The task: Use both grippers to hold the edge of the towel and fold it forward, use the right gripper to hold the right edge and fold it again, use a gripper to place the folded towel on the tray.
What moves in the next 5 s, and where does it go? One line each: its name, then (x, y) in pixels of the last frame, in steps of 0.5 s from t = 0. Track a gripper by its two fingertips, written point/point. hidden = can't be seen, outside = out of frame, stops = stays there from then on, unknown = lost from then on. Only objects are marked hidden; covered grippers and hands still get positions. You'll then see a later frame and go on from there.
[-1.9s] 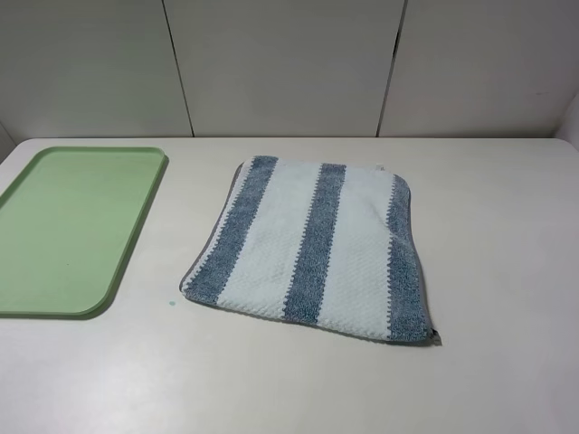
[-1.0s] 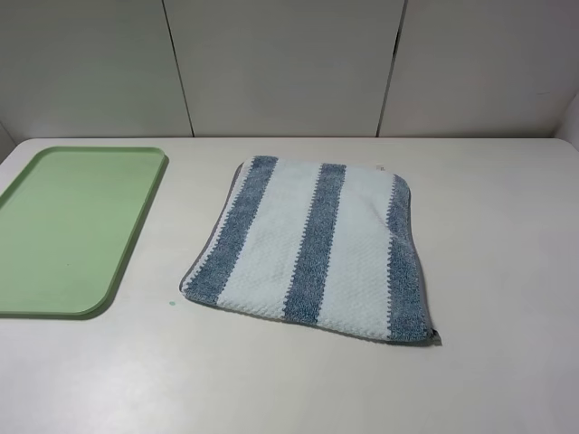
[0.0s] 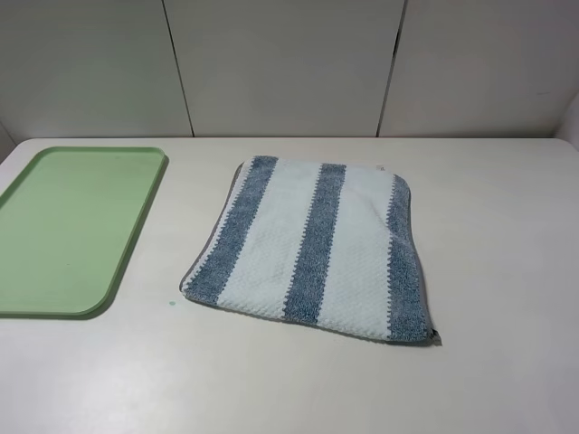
left gripper: outside outside outside outside outside outside (98, 259)/(101, 184) (123, 276)/(135, 202) (151, 294)/(171, 222) (169, 310)/(197, 241) (177, 312)/(208, 245)
right gripper: outside outside outside outside outside outside (479, 252)/(490, 179) (480, 247)/(492, 173) (481, 241)/(494, 166) (480, 235)/(494, 160) (480, 234)/(494, 159)

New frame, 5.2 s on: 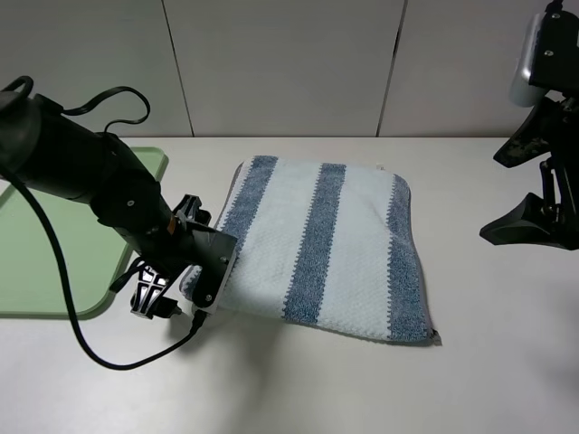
left gripper: (179, 312)/(212, 247) (175, 309)/(220, 249) (173, 309)/(221, 250) (173, 309)/(221, 250) (173, 309)/(221, 250) (173, 309)/(221, 250) (173, 309)/(221, 250) (174, 308)/(219, 251) (178, 300)/(211, 258) (183, 293)/(206, 264) (189, 288)/(203, 269)
right gripper: (480, 233)/(494, 158) (480, 233)/(494, 158) (477, 272)/(485, 199) (454, 289)/(459, 216) (429, 310)/(430, 237) (394, 346)/(391, 278) (391, 348)/(390, 281) (403, 361)/(401, 291) (403, 360)/(403, 292) (403, 353)/(404, 296) (405, 340)/(405, 306)

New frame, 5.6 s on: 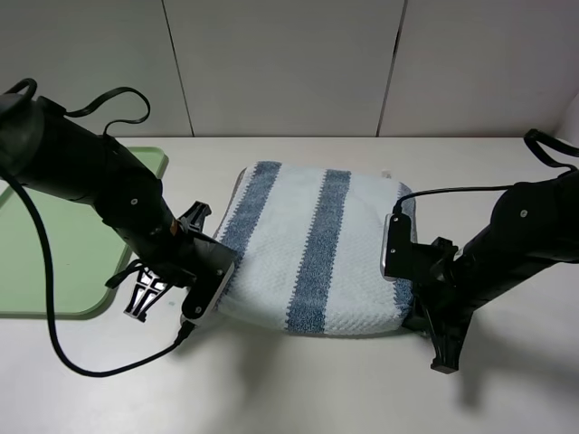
blue and white striped towel: (316, 250) (312, 244) (308, 238) (309, 225) (312, 210) (315, 200) (318, 192) (320, 186) (318, 188) (316, 191) (314, 193)
left gripper: (194, 282)/(200, 275) (197, 268)/(202, 261) (199, 254)/(204, 247) (199, 223)/(204, 216) (198, 188)/(203, 180) (203, 172)/(207, 165) (210, 163)/(214, 156) (216, 156)/(219, 149) (218, 154)/(222, 146) (221, 151)/(224, 143) (222, 150)/(226, 134)
right gripper: (406, 325)/(405, 317) (397, 304)/(396, 296) (388, 282)/(388, 274) (397, 247)/(396, 239) (412, 208)/(411, 200) (415, 185)/(414, 177) (415, 168)/(413, 160) (413, 155)/(412, 147) (409, 164)/(407, 156) (405, 172)/(402, 165) (399, 179)/(396, 172)

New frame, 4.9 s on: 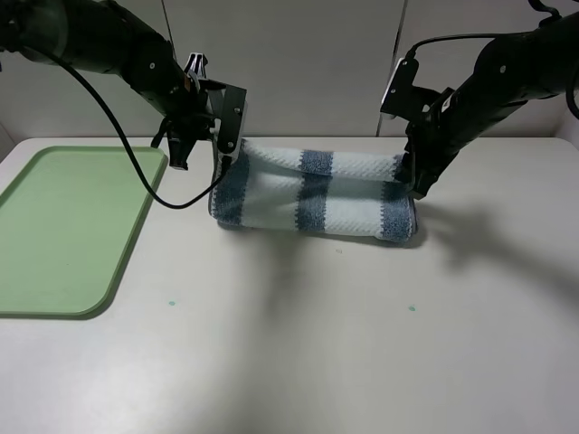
left gripper: (223, 149)/(226, 140) (219, 153)/(228, 99) (221, 152)/(228, 92) (222, 151)/(229, 91) (221, 145)/(224, 84) (220, 135)/(217, 75) (218, 125)/(210, 65) (175, 91)/(173, 39) (143, 65)/(145, 20) outside outside
right gripper: (401, 179)/(398, 172) (389, 179)/(387, 171) (388, 179)/(386, 171) (388, 179)/(386, 171) (389, 175)/(386, 166) (390, 168)/(385, 159) (392, 162)/(384, 152) stops

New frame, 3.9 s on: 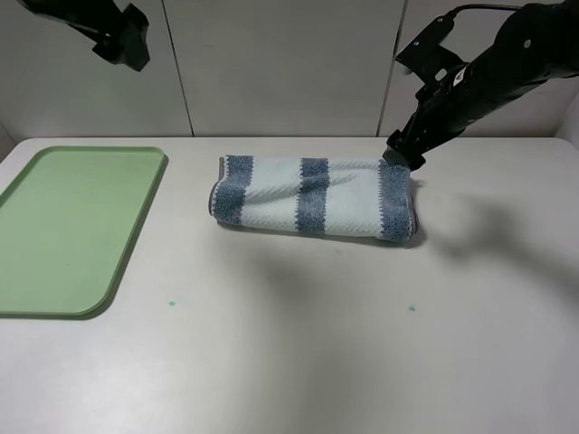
right gripper: (393, 163)/(385, 153) (393, 163)/(385, 153) (393, 163)/(385, 153) (393, 163)/(385, 153) (393, 163)/(385, 153) (393, 163)/(385, 153) (392, 163)/(384, 152) (392, 163)/(384, 152) (395, 158)/(381, 152) (396, 164)/(399, 161) (395, 178)/(430, 176)

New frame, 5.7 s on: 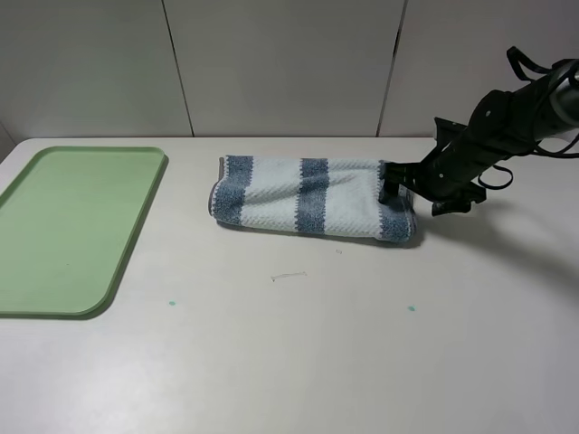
blue and white striped towel: (314, 197) (314, 197) (316, 198) (319, 199) (320, 199) (327, 203) (350, 207) (377, 209) (392, 209) (404, 209) (400, 212)
right gripper: (382, 202)/(417, 203) (376, 198)/(412, 203) (383, 202)/(407, 205) (392, 209)/(400, 208) (394, 211)/(401, 210) (402, 214)/(409, 213) (426, 209)/(432, 208) (451, 200)/(458, 199) (465, 193)/(471, 192) (474, 188)/(480, 188) (457, 186)/(463, 185)

